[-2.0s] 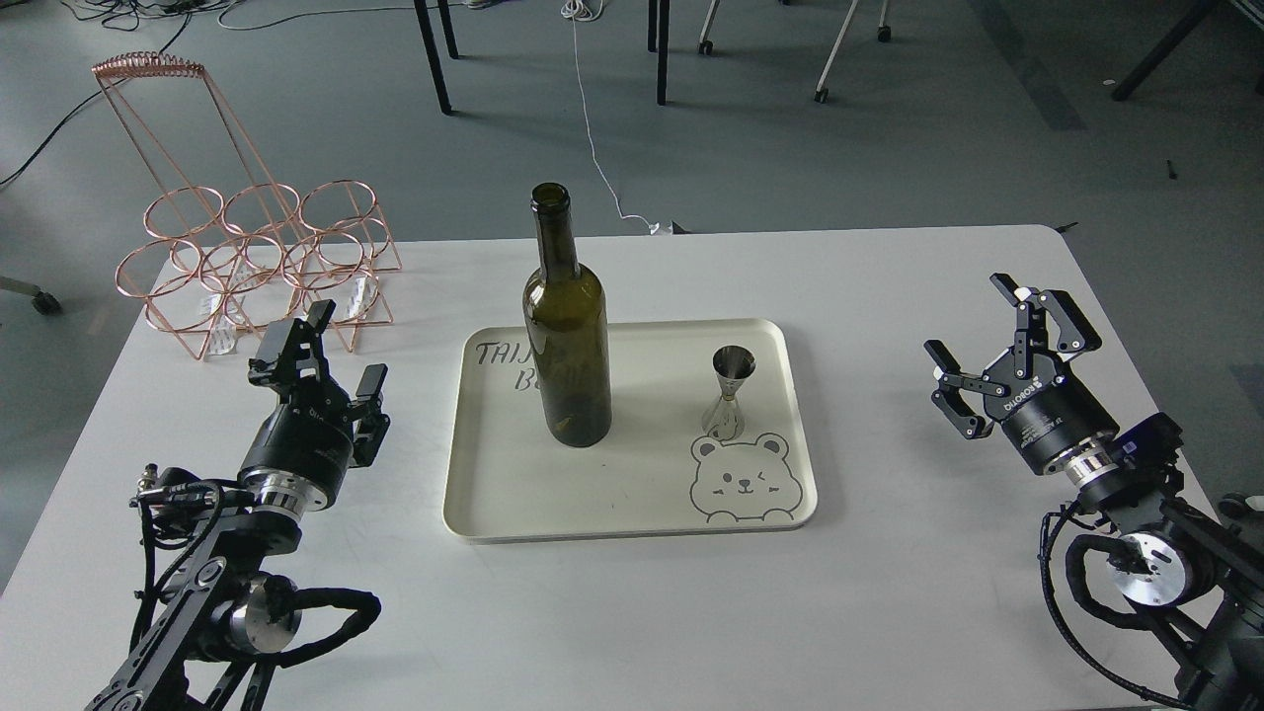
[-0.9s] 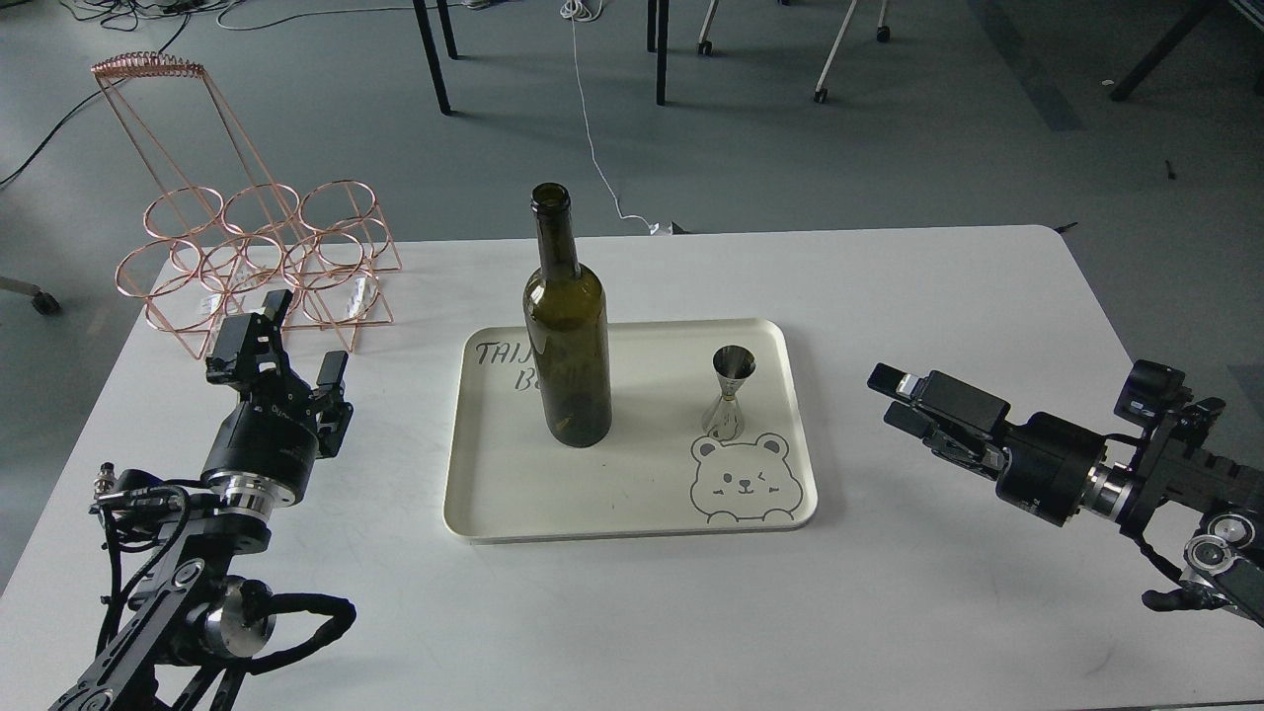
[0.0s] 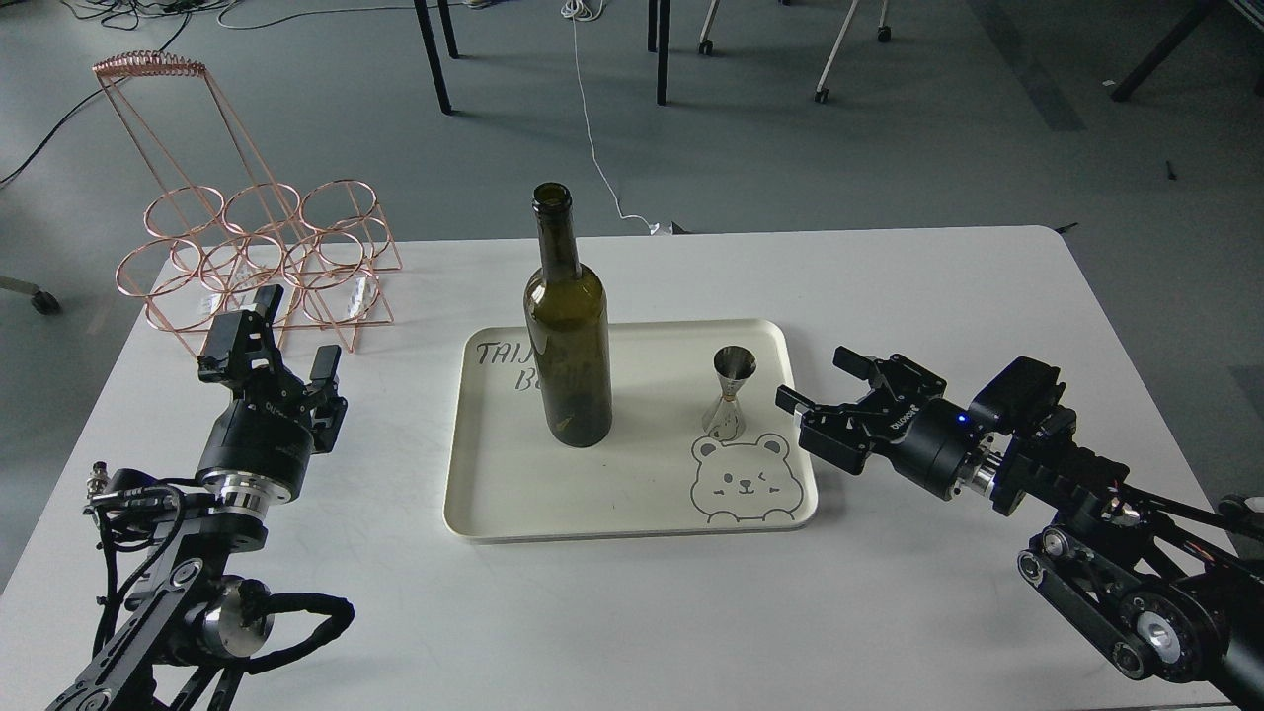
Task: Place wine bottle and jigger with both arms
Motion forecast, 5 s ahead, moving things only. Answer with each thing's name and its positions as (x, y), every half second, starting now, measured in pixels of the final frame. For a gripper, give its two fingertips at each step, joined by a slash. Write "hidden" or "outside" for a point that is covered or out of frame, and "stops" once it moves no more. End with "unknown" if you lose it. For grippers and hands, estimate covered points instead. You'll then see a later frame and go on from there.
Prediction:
steel jigger: (729, 393) (723, 390) (718, 387) (717, 382) (728, 365) (747, 345) (897, 274) (986, 325) (995, 352) stops
robot's right gripper: (772, 397)/(823, 363) (732, 399)/(774, 372) (706, 387)/(742, 364) (688, 395)/(720, 373) (696, 379)/(707, 372) (727, 338)/(737, 331) (908, 260)/(922, 255) (980, 318)/(994, 314) (980, 339)/(995, 335) (985, 344)/(1011, 339) (966, 360)/(1030, 347)

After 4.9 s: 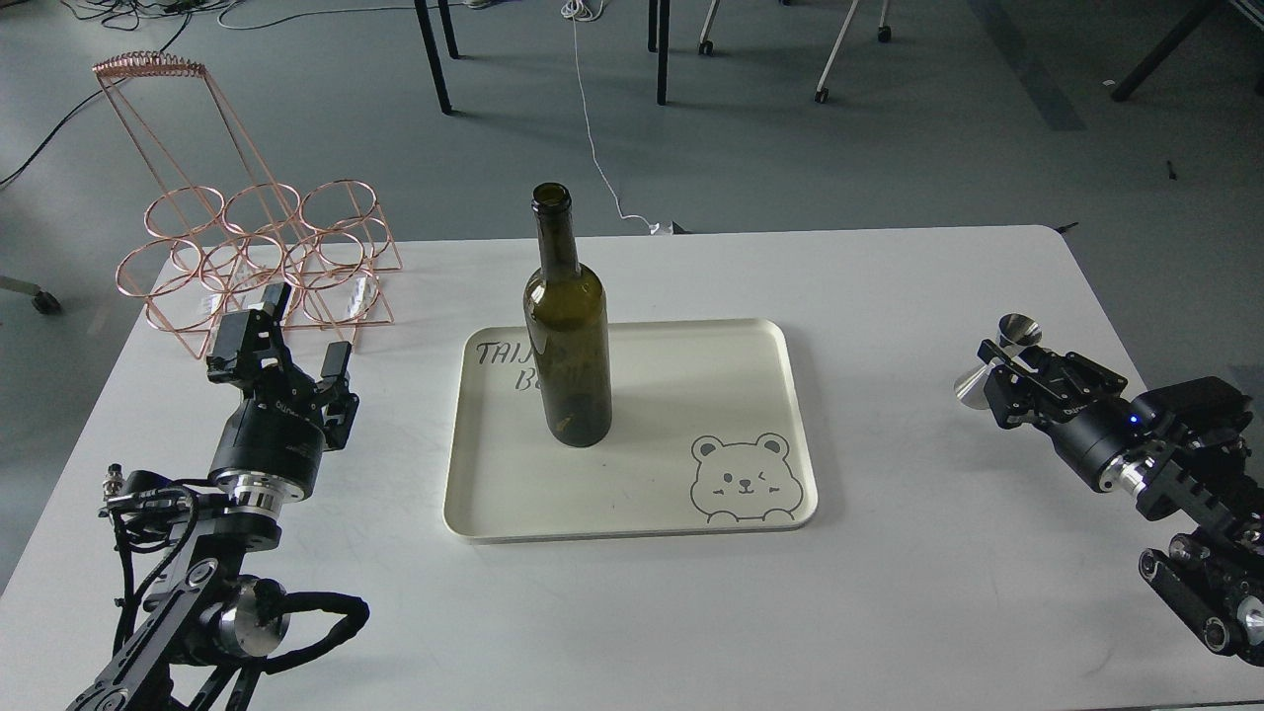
dark green wine bottle: (567, 336) (567, 336) (567, 336) (567, 336) (567, 336) (567, 336) (567, 336) (567, 336) (567, 336) (572, 327) (571, 267)
robot's left gripper: (276, 287)/(338, 339) (276, 287)/(338, 339) (278, 286)/(340, 338) (273, 268)/(338, 321) (241, 224)/(306, 277) (372, 233)/(362, 250) (538, 292)/(484, 229) (580, 267)/(527, 202) (608, 262)/(565, 210) (605, 245)/(588, 225) (598, 158)/(587, 145)
robot's right gripper: (975, 353)/(1024, 343) (1009, 373)/(1078, 351) (994, 326)/(1037, 336) (929, 135)/(888, 209) (907, 231)/(847, 299) (919, 238)/(859, 305) stops

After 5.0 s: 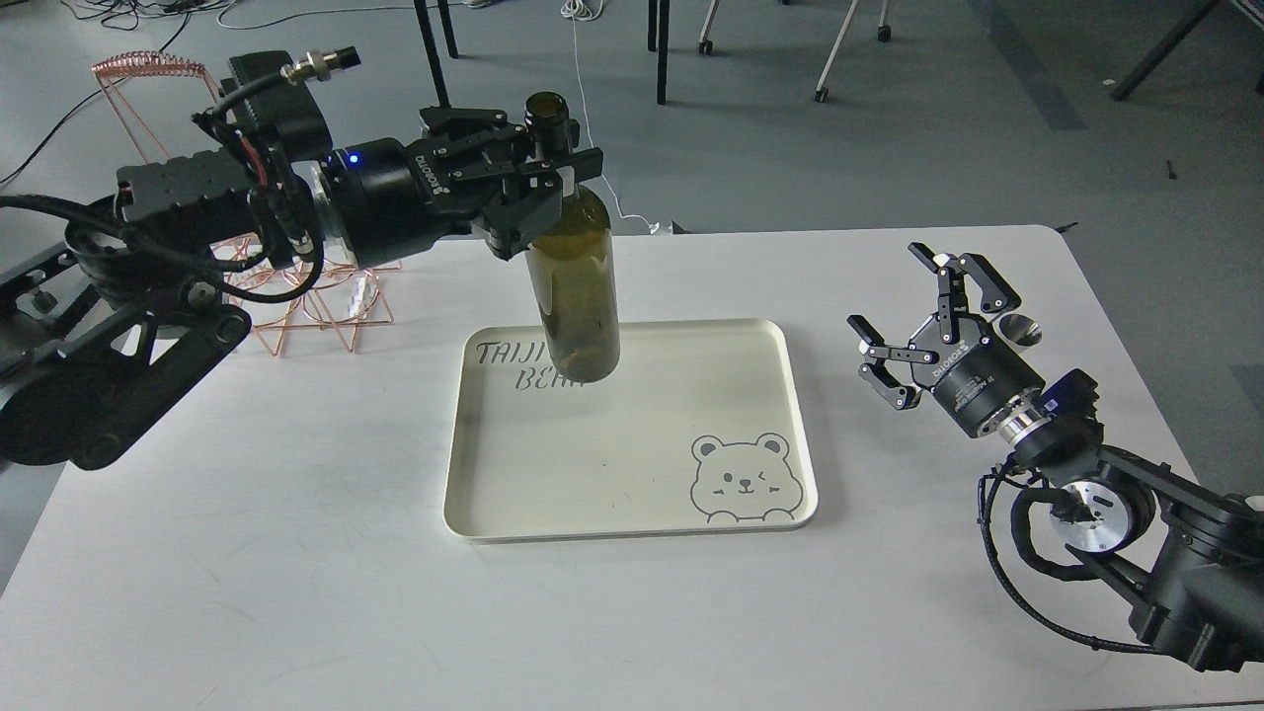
dark green wine bottle: (571, 261) (386, 145) (275, 109) (275, 126) (265, 132) (267, 141) (270, 149) (277, 156) (286, 170) (294, 189) (300, 204)
robot's left gripper: (596, 148)/(585, 135) outside outside outside outside outside outside (242, 2)/(224, 0) (257, 21)/(239, 19) (264, 47)/(245, 45) (272, 73)/(250, 71)

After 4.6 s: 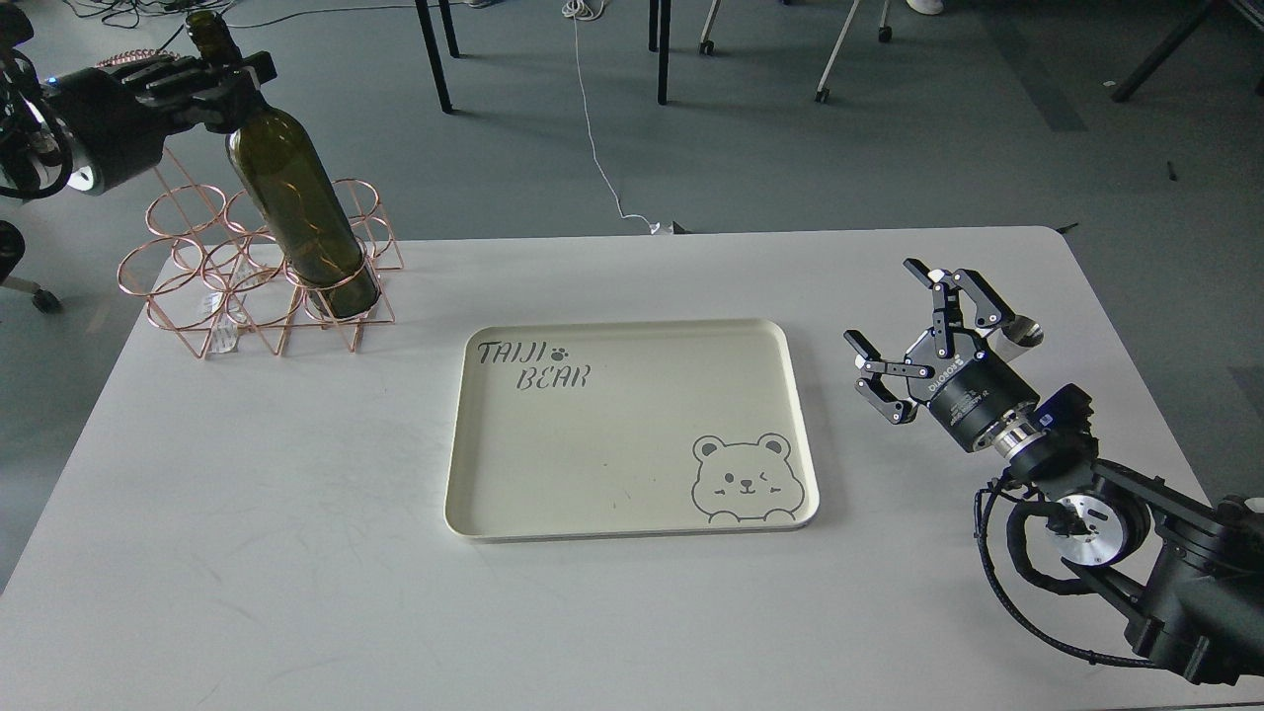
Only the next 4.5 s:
dark green wine bottle: (296, 194) (301, 206) (305, 219) (310, 225) (313, 229) (316, 233) (314, 233) stops
robot's left gripper: (264, 56)/(245, 54) (274, 77)/(251, 75) (276, 94)/(252, 91) (301, 111)/(264, 106) (308, 114)/(246, 107) (295, 112)/(289, 111) (315, 123)/(253, 113) (297, 122)/(297, 122) (323, 130)/(252, 115) (319, 116)/(247, 101)

